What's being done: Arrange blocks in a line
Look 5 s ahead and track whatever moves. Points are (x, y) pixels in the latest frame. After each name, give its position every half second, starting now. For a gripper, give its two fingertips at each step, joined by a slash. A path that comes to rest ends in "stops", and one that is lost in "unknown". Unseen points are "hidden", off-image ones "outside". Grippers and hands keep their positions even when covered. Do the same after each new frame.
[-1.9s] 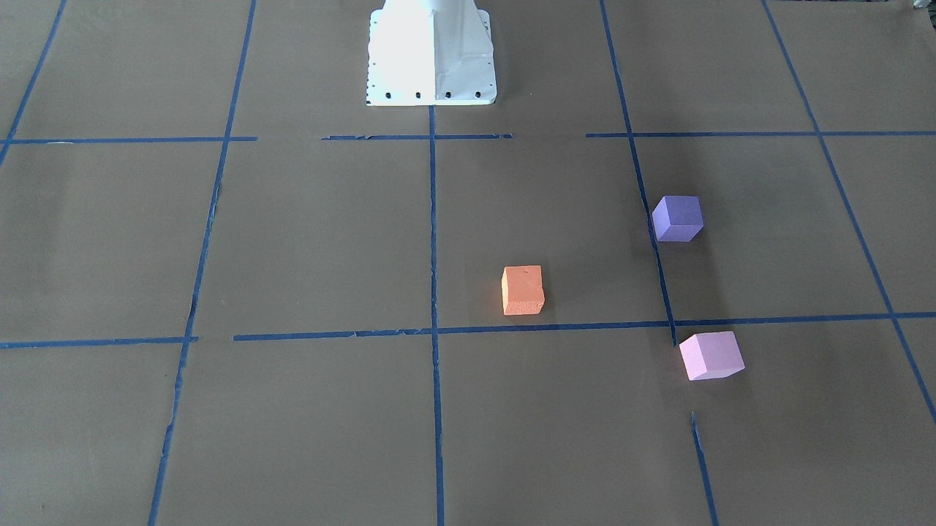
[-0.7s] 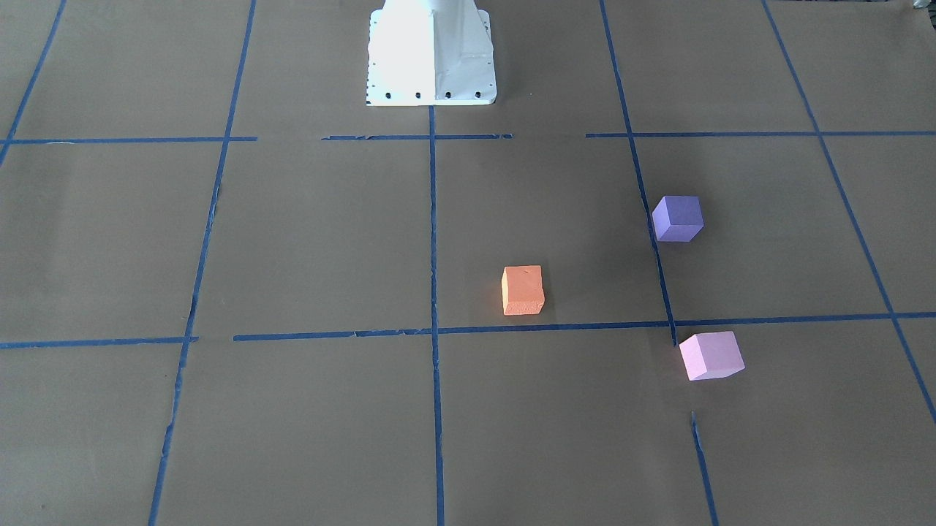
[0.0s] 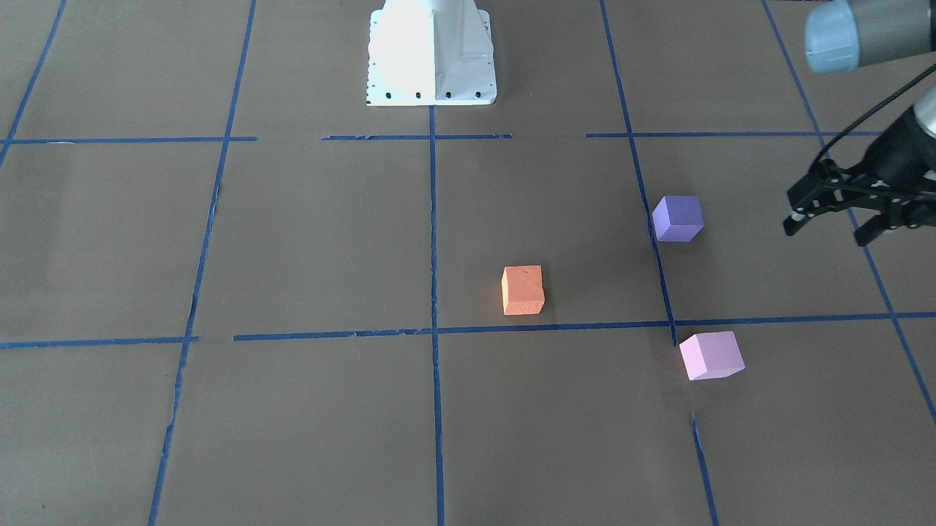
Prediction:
orange block: (522, 289) (522, 289) (522, 289) (522, 289) (522, 289) (524, 288) (539, 277) (554, 267) (594, 271) (662, 291) (681, 289)
robot's left gripper: (742, 240)/(680, 228) (623, 256)/(565, 248) (576, 271)/(520, 269) (554, 282)/(501, 281) (550, 287)/(498, 286) (541, 283)/(492, 282) (531, 285)/(497, 286) (564, 257)/(534, 256) (631, 240)/(601, 237) (673, 280)/(642, 277) (705, 279)/(675, 276)

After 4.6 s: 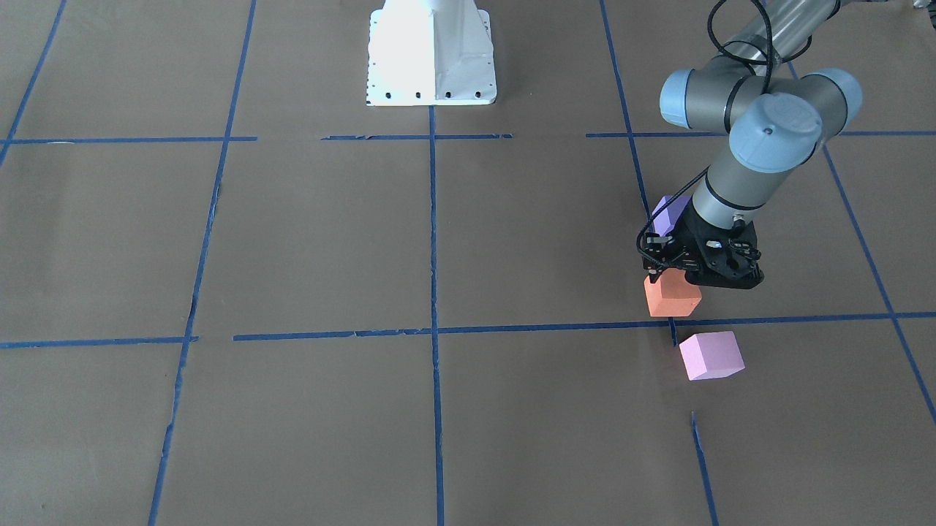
orange block: (671, 294) (682, 288) (693, 283) (703, 278) (698, 279) (693, 280) stops
robot's left gripper: (678, 283)/(648, 280) (707, 278)/(677, 274) (714, 274)/(686, 272) (712, 271)/(684, 269) (708, 272)/(681, 270) (706, 272)/(678, 270) (711, 270)/(668, 267) (713, 269)/(664, 264) (738, 264)/(685, 257) (876, 266)/(817, 259) outside/(935, 231)

